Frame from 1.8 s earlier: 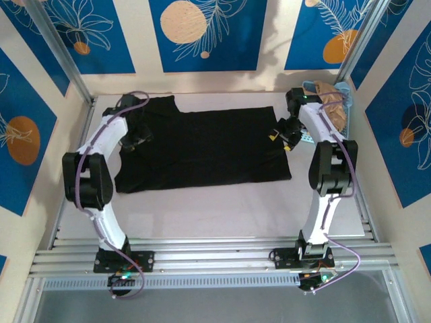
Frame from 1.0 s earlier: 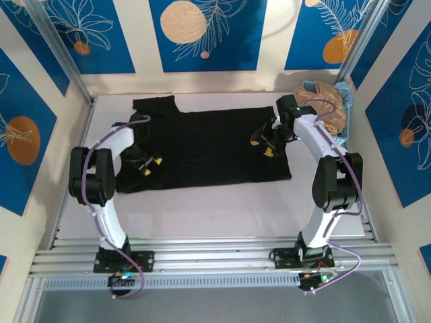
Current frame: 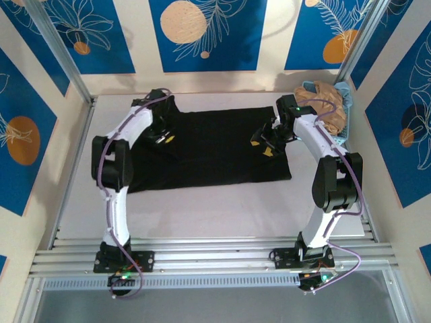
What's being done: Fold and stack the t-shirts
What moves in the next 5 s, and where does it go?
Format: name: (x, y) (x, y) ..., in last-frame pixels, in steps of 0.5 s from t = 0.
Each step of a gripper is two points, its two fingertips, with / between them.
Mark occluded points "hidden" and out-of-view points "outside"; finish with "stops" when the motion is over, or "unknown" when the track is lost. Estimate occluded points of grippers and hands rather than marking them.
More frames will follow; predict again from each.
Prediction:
black floral t-shirt: (198, 147) (198, 147) (198, 147) (197, 154) (193, 171) stops
robot's left gripper: (170, 140)/(170, 140) (168, 143)/(181, 137) (150, 184)/(155, 179) (139, 188)/(143, 183) (131, 215)/(135, 209) (127, 151)/(134, 142) (127, 119)/(134, 110) (132, 115)/(136, 108) (133, 117)/(138, 111) (136, 121)/(137, 120) (137, 116)/(137, 116)
robot's right gripper: (254, 144)/(263, 151) (254, 150)/(264, 157) (262, 165)/(271, 169) (258, 178)/(268, 181) (256, 201)/(267, 204) (248, 149)/(261, 155) (247, 122)/(258, 128) (245, 123)/(257, 129) (246, 125)/(256, 131) (247, 125)/(257, 130) (259, 119)/(268, 124)

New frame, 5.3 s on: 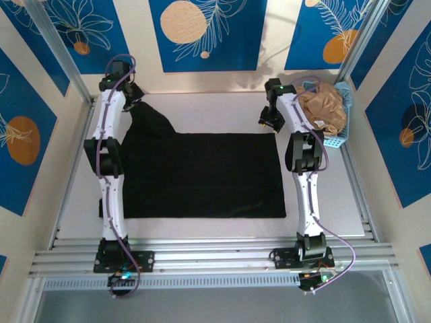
black floral t-shirt: (193, 172) (193, 172) (193, 173) (193, 176) (194, 184) (194, 189) (195, 191) stops
robot's left gripper: (137, 102)/(137, 102) (142, 109)/(143, 109) (140, 107)/(140, 107) (133, 123)/(133, 123) (118, 157)/(118, 157) (111, 186)/(111, 186) (113, 199)/(113, 199) (116, 205)/(116, 205) (119, 205)/(119, 205) (117, 200)/(117, 200) (115, 192)/(124, 190)
robot's right gripper: (265, 125)/(274, 130) (267, 132)/(276, 136) (271, 133)/(272, 133) (272, 130)/(273, 130) (276, 150)/(276, 150) (279, 170)/(279, 170) (285, 170)/(285, 170) (285, 181)/(286, 181) (285, 185)/(285, 185) (286, 186)/(287, 186) (284, 188)/(295, 191)

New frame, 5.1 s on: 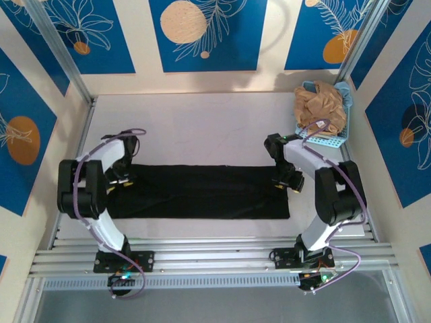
black floral t-shirt: (197, 192) (197, 192) (196, 191) (197, 188) (203, 178) (210, 168) (216, 162) (215, 165) (213, 169) stops
robot's left gripper: (112, 188)/(125, 185) (128, 198)/(134, 193) (132, 204)/(137, 199) (128, 200)/(134, 193) (147, 147)/(152, 142) (162, 122)/(170, 115) (175, 139)/(178, 133) (191, 124)/(194, 119) (192, 124)/(200, 114) (172, 178)/(184, 172) (181, 235)/(193, 231)
robot's right gripper: (284, 187)/(296, 190) (277, 176)/(285, 178) (272, 173)/(279, 175) (275, 173)/(278, 174) (273, 192)/(277, 194) (264, 185)/(271, 189) (240, 161)/(246, 163) (238, 179)/(243, 182) (237, 181)/(245, 186) (249, 191)/(261, 199) (250, 227)/(262, 233)

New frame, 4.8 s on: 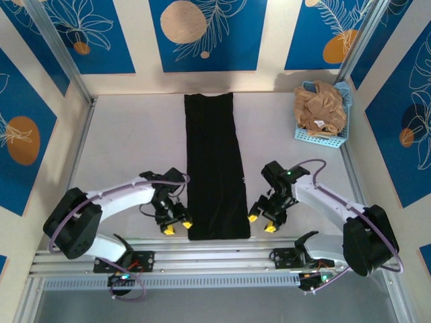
black floral t-shirt: (215, 170) (215, 170) (215, 169) (214, 165) (213, 156) (213, 145) (212, 139) (212, 139) (212, 139) (212, 139) (211, 127)
robot's left gripper: (175, 232)/(187, 227) (185, 236)/(194, 233) (189, 236)/(192, 234) (195, 227)/(195, 227) (194, 210)/(194, 210) (191, 165)/(191, 165) (191, 146)/(192, 145) (174, 165)/(184, 155) (186, 191)/(194, 179) (191, 187)/(195, 181) (192, 158)/(192, 158)
robot's right gripper: (252, 221)/(265, 228) (246, 230)/(258, 236) (244, 233)/(248, 235) (246, 228)/(246, 228) (245, 208)/(245, 208) (237, 162)/(237, 163) (233, 143)/(236, 146) (240, 143)/(252, 151) (236, 173)/(246, 181) (237, 175)/(241, 178) (236, 153)/(237, 153)

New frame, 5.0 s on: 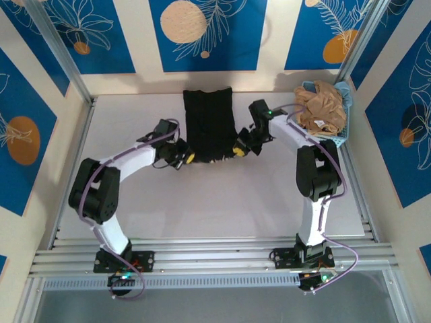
black floral t-shirt: (211, 127) (210, 129) (210, 176) (212, 180) (214, 162) (213, 162) (213, 162) (213, 162) (191, 150) (155, 133) (127, 123)
robot's left gripper: (192, 157)/(192, 157) (185, 158)/(185, 158) (177, 213)/(177, 212) (178, 183)/(178, 183) (188, 143)/(189, 142) (184, 155)/(191, 143) (224, 198)/(231, 182) (233, 185)/(236, 173) (222, 164)/(222, 163) (172, 146)/(172, 146) (145, 133)/(145, 132)
robot's right gripper: (236, 152)/(237, 152) (238, 150)/(239, 151) (241, 211)/(242, 212) (239, 175)/(239, 175) (233, 135)/(236, 139) (242, 130)/(252, 141) (247, 164)/(255, 177) stops

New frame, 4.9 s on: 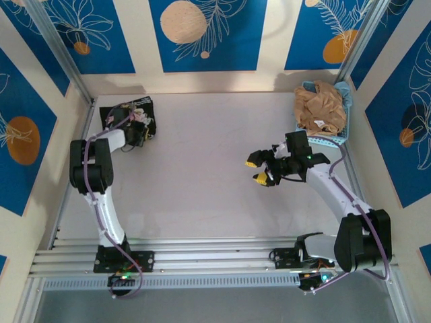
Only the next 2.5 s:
robot's left gripper: (147, 133)/(147, 133) (138, 139)/(138, 138) (122, 137)/(136, 118) (112, 175)/(137, 168) (119, 164)/(142, 161) (123, 157)/(146, 156)
robot's right gripper: (246, 164)/(253, 176) (243, 159)/(251, 171) (250, 143)/(267, 159) (273, 160)/(297, 166) (277, 152)/(300, 154) (275, 150)/(297, 152)

